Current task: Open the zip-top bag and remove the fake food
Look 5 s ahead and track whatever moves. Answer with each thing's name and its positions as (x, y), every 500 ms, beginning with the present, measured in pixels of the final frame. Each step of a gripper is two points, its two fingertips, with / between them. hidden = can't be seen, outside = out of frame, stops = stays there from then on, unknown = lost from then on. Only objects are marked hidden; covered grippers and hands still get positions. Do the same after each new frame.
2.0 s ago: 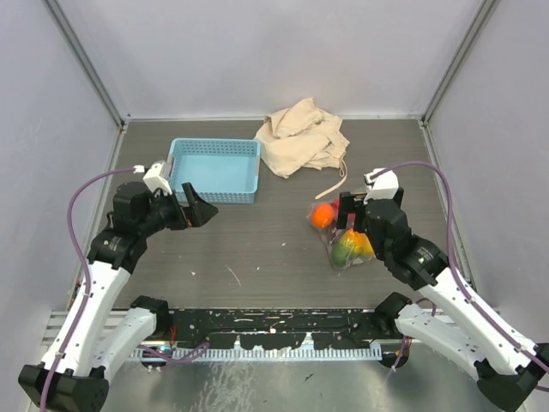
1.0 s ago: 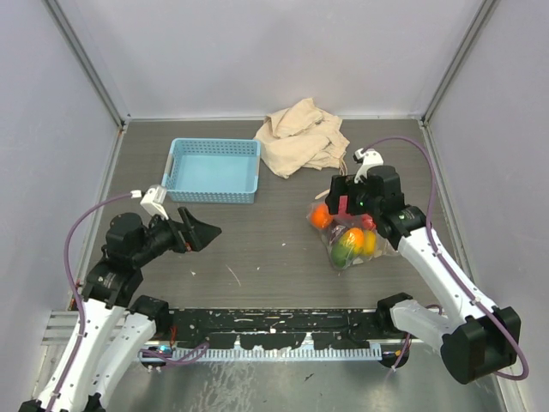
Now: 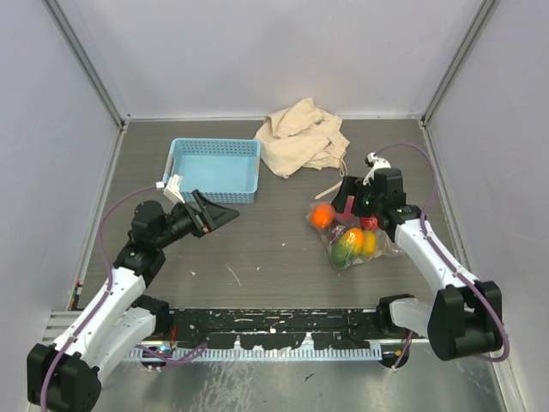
clear zip-top bag with fake fruit: (352, 233) (345, 230) (313, 239) (315, 238) (315, 238) (313, 238) (313, 238) (313, 235) (312, 221) (308, 214) (303, 209)
robot's left gripper: (226, 219)/(238, 212) (227, 223)/(238, 219) (226, 240)/(242, 233) (236, 237)/(254, 229) (253, 231)/(272, 226) (257, 234)/(276, 229) (259, 237)/(279, 232) (257, 233)/(275, 231) (236, 222)/(253, 230) (235, 222)/(253, 228) (223, 197)/(240, 213)
robot's right gripper: (333, 203)/(359, 206) (334, 212)/(346, 214) (285, 235)/(293, 233) (331, 203)/(345, 206) (372, 214)/(381, 228) (363, 224)/(366, 238) (357, 229)/(360, 244) (357, 222)/(358, 223) (341, 187)/(341, 187) (310, 179)/(310, 179) (304, 166)/(304, 165)

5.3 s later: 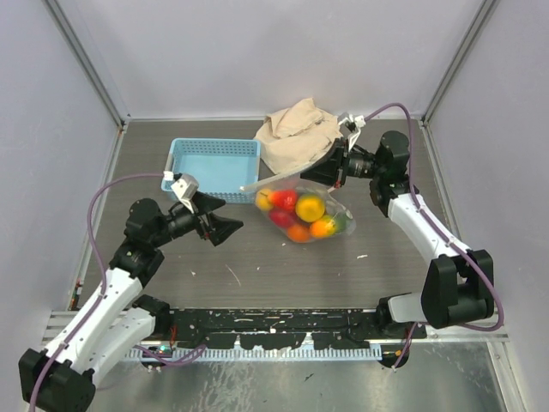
clear zip-top bag with fake fruit: (300, 205) (299, 208) (297, 211) (284, 208) (267, 220) (262, 228) (268, 236) (284, 228) (294, 224) (294, 232) (288, 236)
robot's left gripper: (226, 202)/(242, 221) (252, 180)/(260, 197) (269, 195)/(270, 202) (268, 199)/(268, 200) (262, 205)/(262, 206) (261, 208)/(261, 209) (256, 205)/(264, 224) (225, 207)/(241, 228) (238, 206)/(250, 213) (244, 198)/(256, 207) (246, 192)/(252, 199)
robot's right gripper: (301, 175)/(301, 174) (299, 183)/(299, 183) (298, 184)/(298, 184) (298, 182)/(305, 169) (293, 191)/(294, 153) (272, 211)/(269, 191) (276, 216)/(276, 215) (297, 201)/(297, 200) (297, 205)/(297, 205) (294, 206)/(294, 206) (287, 216)/(287, 216)

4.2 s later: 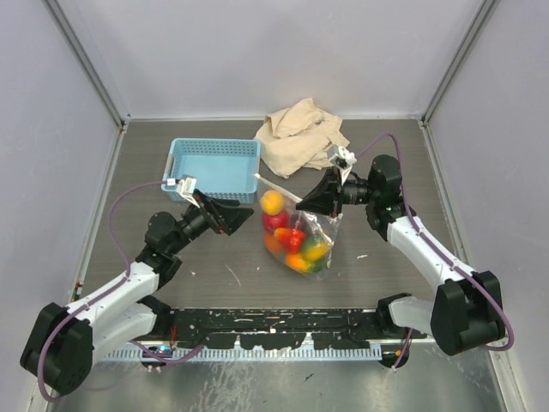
clear zip-top bag with fake fruit: (298, 230) (292, 234) (286, 236) (284, 232) (275, 225) (264, 232) (270, 233) stops
robot's left gripper: (239, 202)/(252, 208) (246, 194)/(255, 201) (251, 193)/(253, 198) (253, 198)/(255, 203) (252, 203)/(252, 204) (258, 217)/(259, 217) (259, 221)/(260, 222) (261, 220)/(261, 220) (261, 220)/(262, 221) (261, 220)/(262, 222) (252, 212)/(261, 231)
robot's right gripper: (296, 205)/(296, 205) (287, 211)/(287, 211) (286, 216)/(286, 215) (289, 210)/(289, 210) (291, 205)/(291, 203) (294, 211)/(302, 190) (276, 223)/(279, 194) (255, 222)/(257, 200) (253, 212)/(254, 204) (253, 210)/(253, 207) (254, 207)/(254, 204)

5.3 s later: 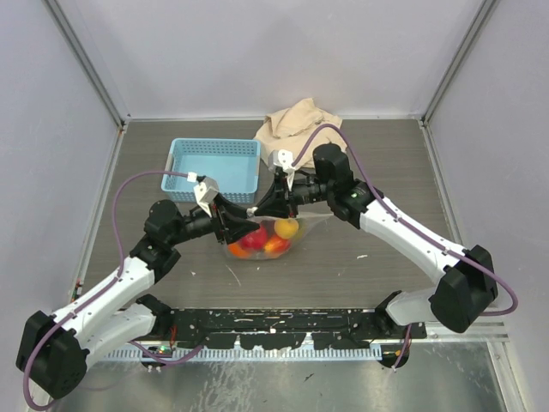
clear zip-top bag with fake fruit: (269, 234) (271, 233) (274, 234) (274, 232) (280, 233) (282, 230) (281, 227) (281, 227) (282, 229) (282, 231) (275, 230)
robot's left gripper: (255, 214)/(259, 224) (259, 216)/(259, 218) (259, 217)/(260, 218) (251, 218)/(251, 219) (246, 216)/(247, 218) (240, 212)/(240, 213) (234, 209)/(235, 210) (230, 202)/(239, 214) (251, 189)/(260, 219) (264, 205)/(265, 211) (256, 206)/(256, 207)
robot's right gripper: (255, 212)/(255, 208) (258, 210)/(258, 207) (259, 210)/(259, 207) (269, 212)/(269, 209) (283, 207)/(283, 204) (290, 204)/(291, 201) (295, 202)/(296, 199) (297, 204)/(298, 201) (294, 208)/(295, 206) stops

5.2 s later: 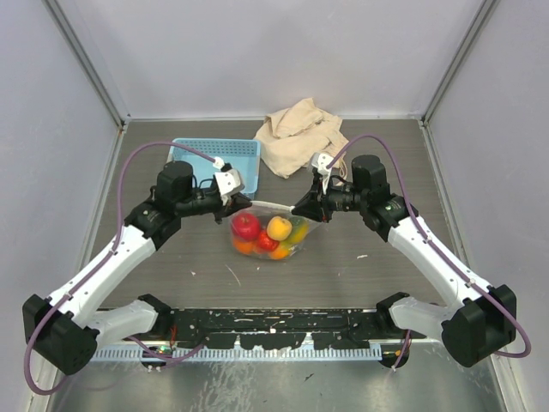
clear zip-top bag with fake fruit: (270, 230) (263, 227) (256, 222) (251, 219) (257, 223) (262, 227) (266, 230) (266, 230) (267, 230) (269, 229) (273, 228)
robot's left gripper: (251, 201)/(251, 203) (240, 196)/(241, 197) (231, 190)/(232, 191) (227, 187)/(228, 188) (234, 193)/(235, 194) (245, 207)/(246, 208) (246, 208)/(247, 209) (246, 208)/(247, 210) (247, 209)/(247, 210) (246, 202)/(250, 216) (227, 188)/(246, 209)
robot's right gripper: (293, 210)/(294, 207) (294, 209)/(295, 206) (298, 205)/(300, 203) (301, 204)/(302, 201) (296, 212)/(305, 196) (280, 203)/(287, 184) (271, 207)/(277, 196) (270, 212)/(275, 201) (273, 218)/(275, 211) (272, 210)/(273, 210) (278, 203)/(278, 202)

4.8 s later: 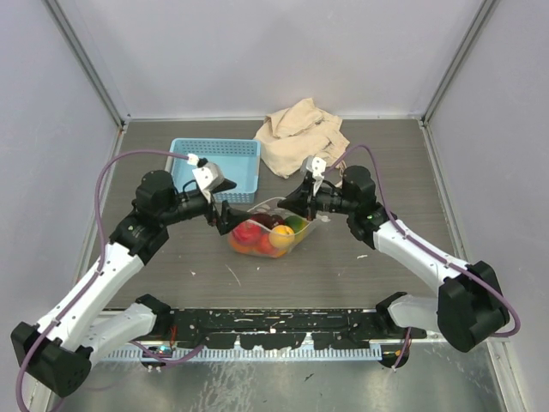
clear zip-top bag with fake fruit: (273, 228) (274, 227) (278, 224) (284, 216) (294, 206) (312, 204) (300, 219) (297, 221) (297, 222) (297, 226) (297, 228)
robot's left gripper: (237, 186)/(252, 214) (227, 200)/(242, 205) (258, 232)/(288, 237) (253, 217)/(265, 214) (278, 194)/(279, 194) (271, 196)/(273, 196) (243, 218)/(263, 219) (275, 235)/(289, 242) (281, 232)/(294, 237) (277, 234)/(295, 242) (273, 236)/(294, 245)
robot's right gripper: (278, 203)/(278, 203) (279, 201)/(280, 201) (283, 198)/(283, 197) (282, 198)/(283, 197) (298, 181)/(298, 180) (304, 191)/(304, 190) (295, 214)/(295, 214) (287, 220)/(288, 220) (285, 219)/(285, 219) (279, 224)/(284, 215) (300, 211)/(302, 209)

